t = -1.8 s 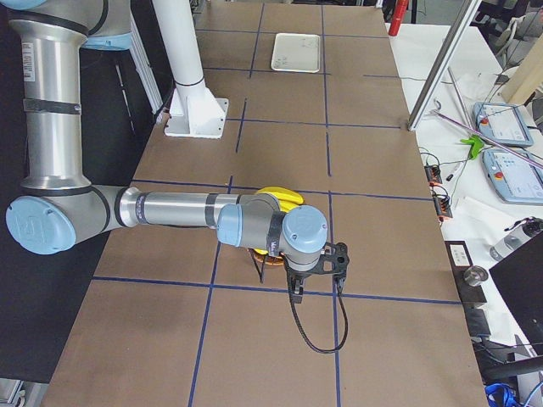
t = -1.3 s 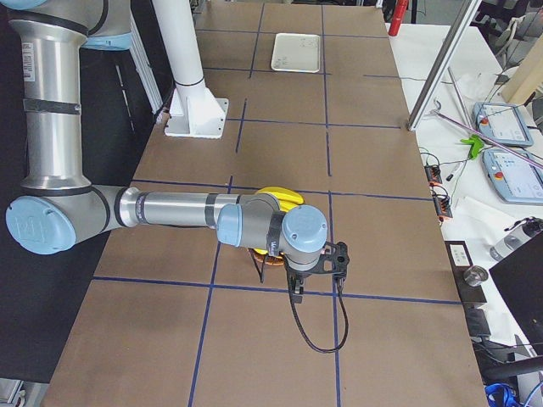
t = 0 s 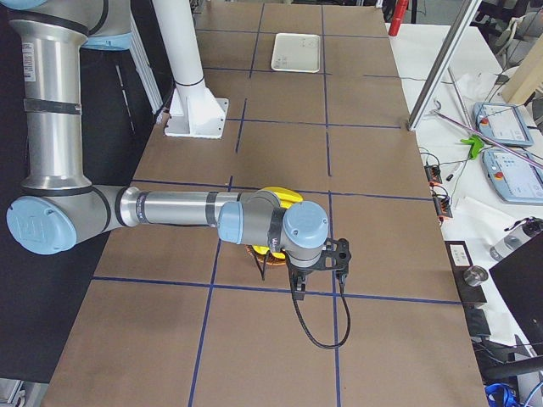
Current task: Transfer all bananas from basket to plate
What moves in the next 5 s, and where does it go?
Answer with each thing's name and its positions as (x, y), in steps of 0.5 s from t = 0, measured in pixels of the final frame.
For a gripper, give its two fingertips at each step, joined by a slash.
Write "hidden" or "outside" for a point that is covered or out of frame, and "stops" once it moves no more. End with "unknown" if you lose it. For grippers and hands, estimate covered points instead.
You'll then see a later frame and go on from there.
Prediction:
yellow banana: (278, 196) hidden hidden hidden hidden (278, 196) (278, 196) (278, 196) (279, 195) (281, 191) (285, 174)
robot's right gripper: (302, 257)/(299, 289) (311, 237)/(313, 267) (309, 226)/(313, 255) (309, 201)/(311, 228) (295, 171)/(294, 194) (279, 163)/(280, 183) (274, 174)/(275, 193) (271, 180)/(272, 199) (269, 185)/(270, 202) (271, 190)/(271, 198) (276, 176)/(277, 184)

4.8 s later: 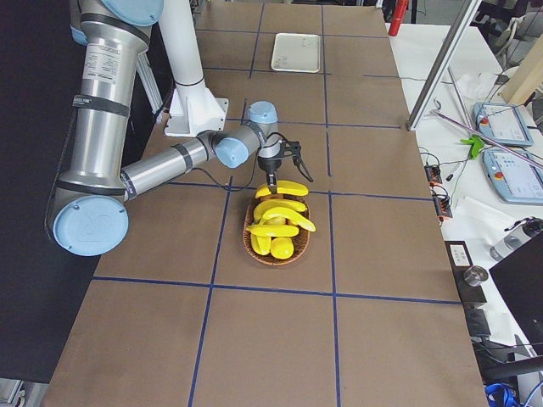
yellow banana: (282, 188) (288, 157) (294, 127) (298, 99) (291, 87) (286, 76) (285, 73) (284, 70) (284, 69) stops
robot's left gripper: outside outside outside (318, 10)/(323, 11) (319, 30)/(328, 27) (308, 51)/(319, 46) (296, 66)/(306, 61) (285, 75)/(294, 71) (283, 75)/(290, 72) (284, 74)/(287, 73) (291, 72)/(294, 71)
robot's right gripper: (274, 185)/(275, 193) (279, 160)/(280, 168) (292, 120)/(292, 129) (288, 89)/(287, 98) (276, 76)/(275, 85) (272, 70)/(271, 79) (271, 67)/(270, 76) (271, 66)/(270, 75) (271, 66)/(270, 75) (270, 60)/(269, 76) (270, 53)/(268, 75)

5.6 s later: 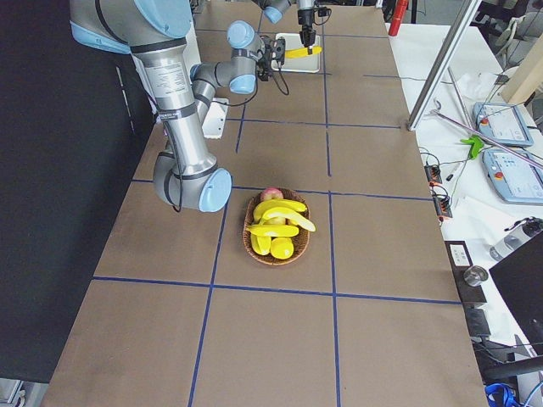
yellow banana: (302, 53) (300, 48) (299, 43) stops
robot's left gripper: (306, 56)/(308, 56) (300, 41)/(301, 42) (300, 40)/(302, 43) (300, 40)/(301, 43) (301, 37)/(302, 42) (303, 28)/(306, 34) (303, 25)/(307, 29) stops
robot's right gripper: (271, 54)/(270, 76) (278, 65)/(276, 87) (286, 73)/(283, 95) (288, 74)/(286, 95) (293, 73)/(290, 95) (299, 97)/(298, 119) (281, 139)/(283, 162) (262, 180)/(264, 203) (260, 206)/(259, 232) (265, 214)/(262, 239) (268, 214)/(266, 239)

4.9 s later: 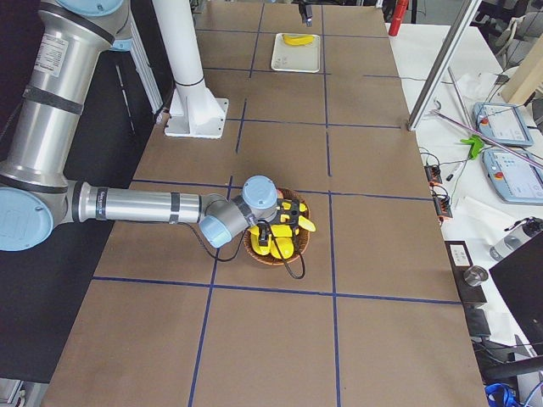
yellow banana: (273, 231) (274, 231) (274, 231) (279, 228) (285, 223) (291, 218) (298, 203) (307, 172) (318, 133) (329, 95) (310, 81)
yellow banana: (288, 217) (288, 217) (288, 217) (293, 219) (299, 221) (305, 223) (313, 228) (316, 231) stops
robot's left gripper: (303, 25)/(307, 29) (304, 26)/(308, 29) (304, 26)/(308, 30) (304, 26)/(309, 30) (305, 27)/(309, 30) (305, 27)/(309, 30) (305, 27)/(310, 31) (306, 28)/(310, 31) (308, 28)/(314, 30) (314, 29)/(322, 27) (305, 44)/(314, 39)
robot's right gripper: (268, 214)/(266, 239) (266, 215)/(264, 239) (266, 217)/(264, 241) (266, 218)/(264, 239) (265, 222)/(265, 233) (275, 217)/(274, 228) (281, 196)/(281, 207) (291, 174)/(291, 186) (319, 120)/(319, 131) (309, 86)/(309, 96) (287, 71)/(287, 80)

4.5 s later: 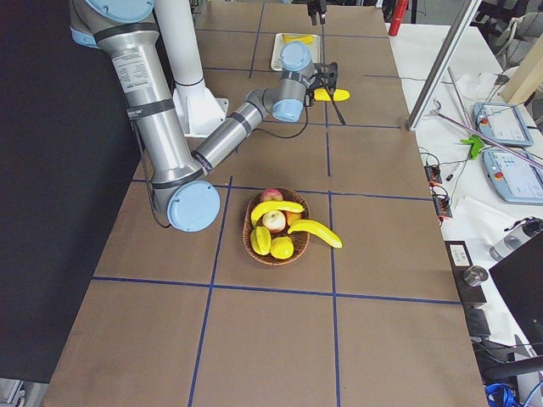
yellow banana: (329, 95) (311, 81) (293, 68) (292, 66) (294, 64) (296, 62) (298, 59) (297, 53) (297, 47) stops
robot's left gripper: (314, 29)/(322, 27) (305, 43)/(314, 39) (299, 61)/(308, 56) (292, 70)/(301, 66) (291, 75)/(296, 73) (296, 72)/(300, 71) (304, 64)/(308, 64) (300, 53)/(302, 55) (298, 49)/(300, 51) (300, 46)/(302, 51) (302, 41)/(306, 48)
robot's right gripper: (310, 87)/(309, 96) (287, 71)/(287, 80) (278, 65)/(278, 74) (276, 64)/(276, 73) (276, 64)/(276, 73) (274, 57)/(275, 77) (274, 54)/(274, 76) (282, 61)/(281, 83) (286, 66)/(285, 88) (288, 68)/(287, 90) (297, 84)/(295, 107)

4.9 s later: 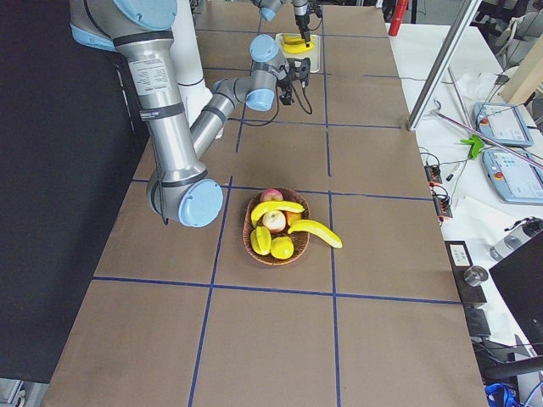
yellow banana: (316, 231) (316, 231) (316, 231) (316, 231) (316, 231) (316, 231) (316, 231) (317, 232) (318, 228) (321, 196) (323, 163)
robot's right gripper: (294, 79)/(292, 101) (301, 124)/(300, 147) (306, 168)/(301, 189) (315, 195)/(309, 214) (310, 213)/(309, 232) (304, 214)/(303, 232) (303, 216)/(303, 234) (303, 219)/(302, 237) (305, 226)/(305, 233) (320, 220)/(320, 228) (320, 181)/(320, 189)

